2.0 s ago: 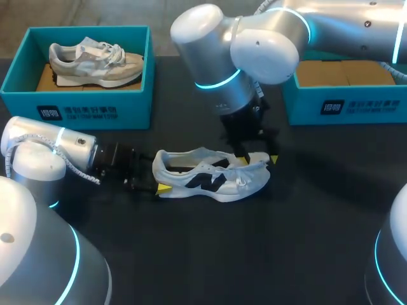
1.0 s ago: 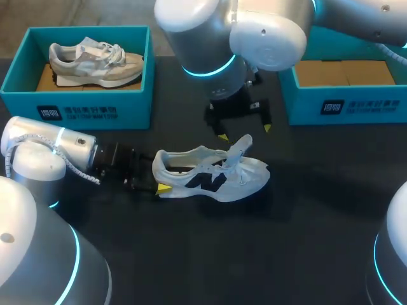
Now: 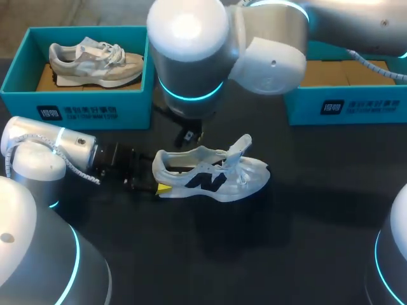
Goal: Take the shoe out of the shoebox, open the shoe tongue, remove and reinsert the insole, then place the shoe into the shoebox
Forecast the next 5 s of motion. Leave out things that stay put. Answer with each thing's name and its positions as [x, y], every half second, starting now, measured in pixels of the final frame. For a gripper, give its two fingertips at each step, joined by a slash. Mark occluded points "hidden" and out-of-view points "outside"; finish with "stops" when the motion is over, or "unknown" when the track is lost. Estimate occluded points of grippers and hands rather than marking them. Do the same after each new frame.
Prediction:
robot's right gripper: [197, 136]/[197, 136] [189, 156]/[189, 156] [188, 164]/[188, 164] [188, 163]/[188, 163] [188, 156]/[188, 156] [194, 159]/[194, 159] [195, 164]/[195, 164] [198, 167]/[198, 167] [196, 172]/[196, 172] [195, 178]/[195, 164] [196, 182]/[196, 169]

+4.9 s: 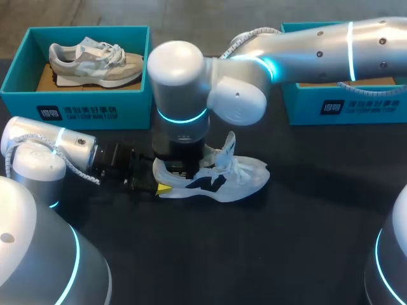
black insole: [211, 176] [211, 176] [211, 175] [211, 174] [211, 172] [211, 169] [210, 165] [202, 165] [196, 166] stops
robot's right gripper: [195, 182]/[196, 168] [196, 184]/[197, 175] [196, 181]/[196, 179] [196, 175]/[196, 173] [204, 170]/[204, 168] [207, 162]/[207, 160] [203, 157]/[203, 155] [191, 157]/[191, 156] [182, 162]/[182, 161] [184, 163]/[184, 148] [188, 155]/[186, 138]

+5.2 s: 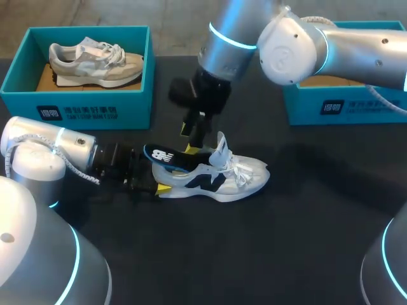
black insole: [193, 165] [193, 165] [193, 165] [193, 165] [193, 165] [194, 165] [194, 164] [192, 163] [190, 160] [184, 145] [178, 129]
robot's right gripper: [189, 153]/[185, 137] [185, 153]/[178, 140] [185, 159]/[175, 149] [184, 160]/[173, 154] [187, 161]/[176, 160] [187, 165]/[179, 165] [184, 166]/[177, 165] [179, 164]/[176, 164] [173, 160]/[173, 160] [160, 130]/[160, 130] [161, 117]/[160, 116]

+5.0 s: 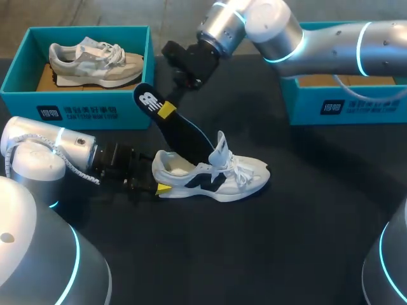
black insole: [178, 129] [178, 129] [176, 115] [176, 91] [185, 77] [198, 78] [201, 79] [212, 73] [231, 71] [248, 72] [250, 77]
robot's right gripper: [161, 117]/[160, 116] [161, 117]/[161, 117] [159, 102]/[158, 101] [156, 78]/[156, 78] [170, 57]/[169, 57] [184, 62]/[183, 62] [185, 64]/[185, 64] [193, 53]/[193, 53] [216, 45]/[216, 45] [237, 46]/[236, 46] [238, 50]/[238, 50]

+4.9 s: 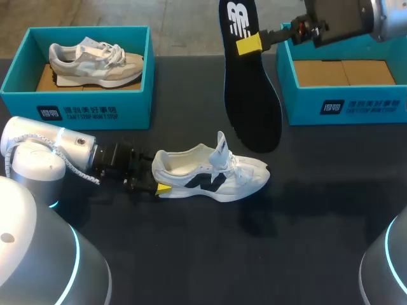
black insole: [250, 76] [249, 82] [249, 88] [249, 93] stops
robot's left gripper: [173, 166]/[170, 188] [173, 166]/[170, 188] [173, 166]/[170, 188] [173, 166]/[170, 188] [173, 166]/[170, 188] [173, 166]/[170, 188] [173, 161]/[168, 187] [164, 158]/[157, 182] [163, 155]/[156, 179] [161, 156]/[157, 179] [162, 150]/[162, 172]
robot's right gripper: [237, 49]/[238, 50] [240, 51]/[240, 51] [240, 51]/[240, 52] [235, 60]/[235, 60] stops

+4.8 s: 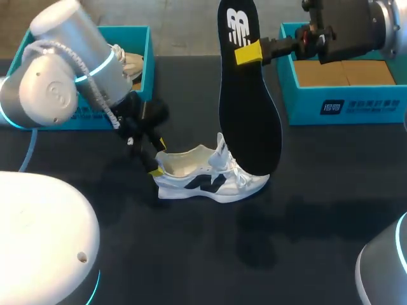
white sneaker with black logo: [211, 175] [211, 175] [211, 175] [211, 175] [211, 175] [211, 175] [211, 175] [211, 175] [208, 176] [204, 177] [201, 177]
robot's left gripper: [162, 152]/[160, 174] [164, 147]/[164, 171] [166, 145]/[166, 170] [167, 144]/[167, 169] [167, 144]/[167, 169] [183, 135]/[180, 161] [197, 139]/[195, 164] [202, 150]/[200, 165] [203, 161]/[202, 162] [198, 158]/[197, 159] [199, 162]/[198, 162]

